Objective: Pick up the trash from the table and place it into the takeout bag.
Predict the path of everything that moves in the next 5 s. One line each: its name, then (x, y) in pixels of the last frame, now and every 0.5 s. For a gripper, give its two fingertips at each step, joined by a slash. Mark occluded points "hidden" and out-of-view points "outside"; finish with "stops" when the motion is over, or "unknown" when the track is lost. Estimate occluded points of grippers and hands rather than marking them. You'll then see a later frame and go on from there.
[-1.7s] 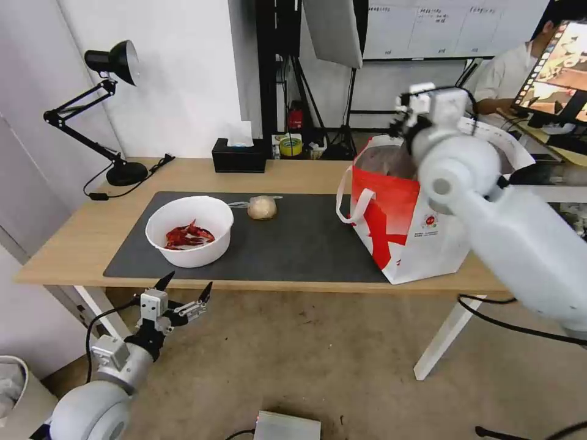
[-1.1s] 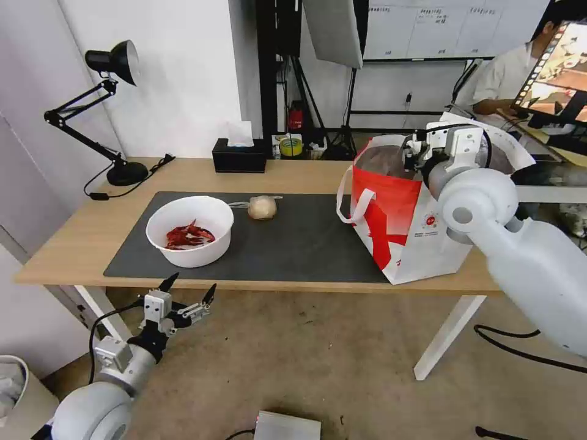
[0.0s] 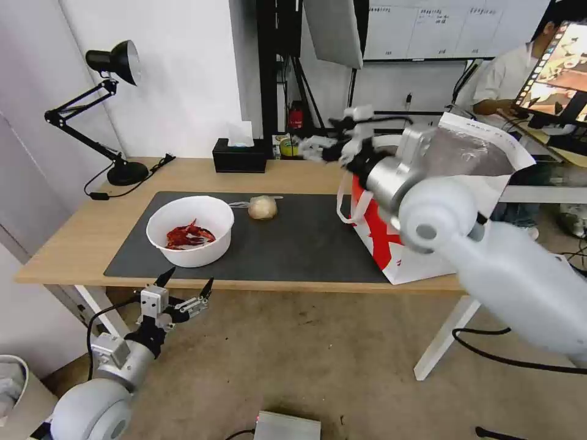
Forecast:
robot's right gripper: (332, 121)/(291, 130) (327, 198)/(290, 214) (358, 239)/(319, 255) (367, 259)/(328, 273) (369, 274)/(331, 286) (364, 274)/(327, 286) (324, 236)/(290, 248) (294, 203)/(263, 213) (278, 190)/(249, 198) (280, 192)/(251, 200) (278, 199)/(250, 207)

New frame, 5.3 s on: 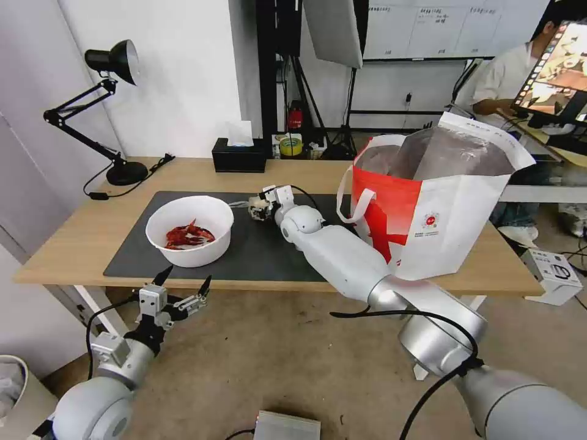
bun in clear plastic wrap: (260, 207) (265, 199) (271, 180) (307, 141) (373, 118) (404, 128) (408, 131) hidden hidden hidden hidden
robot's left gripper: (171, 268)/(211, 277) (171, 268)/(211, 277) (174, 271)/(215, 280) (161, 274)/(204, 280) (163, 277)/(206, 283) (164, 279)/(206, 285) (164, 278)/(207, 284) (163, 276)/(206, 282) stops
robot's right gripper: (273, 201)/(252, 208) (261, 201)/(256, 202) (282, 182)/(281, 183) (298, 134)/(296, 135) (390, 111)/(388, 111) (414, 132)/(412, 132) (431, 132)/(403, 135) (392, 131)/(347, 139) (331, 208)/(295, 230) (352, 256)/(313, 274) (363, 274)/(324, 288)

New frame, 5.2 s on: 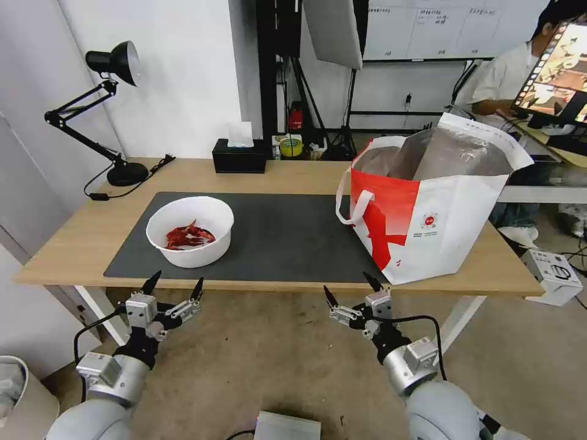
white bowl with crayfish shells: (190, 231) (190, 231) (190, 231) (190, 231) (190, 231) (190, 231) (192, 233) (196, 234) (212, 219) (272, 149) (340, 108)
robot's left gripper: (159, 274)/(203, 279) (158, 275)/(202, 280) (142, 252)/(187, 257) (131, 211)/(172, 212) (120, 238)/(158, 236) (135, 236)/(171, 232) (150, 235)/(172, 232) (162, 234)/(163, 234) (177, 201)/(177, 201) (233, 115)/(233, 115) (306, 81)/(306, 81)

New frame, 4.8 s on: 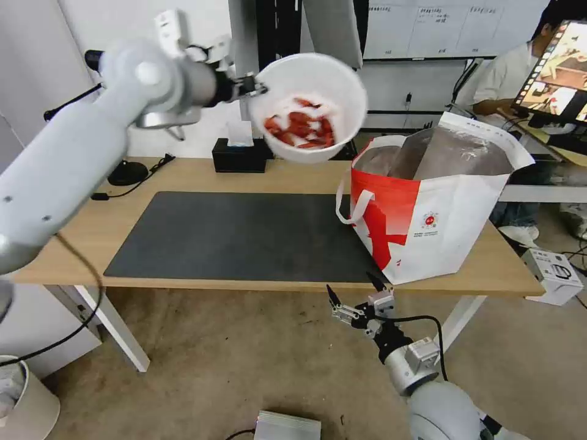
white bowl with crayfish shells: (308, 107) (389, 108) (410, 126) (406, 132) (418, 157) (423, 175) hidden hidden hidden hidden hidden
robot's left gripper: (271, 86)/(271, 86) (345, 84)/(346, 84) (368, 104)/(368, 104) (368, 110)/(368, 110) (391, 128)/(391, 128) (386, 153)/(389, 153) (372, 143)/(396, 149) (297, 96)/(340, 101) (184, 157)/(225, 165) (166, 219)/(206, 221) (146, 257)/(187, 257)

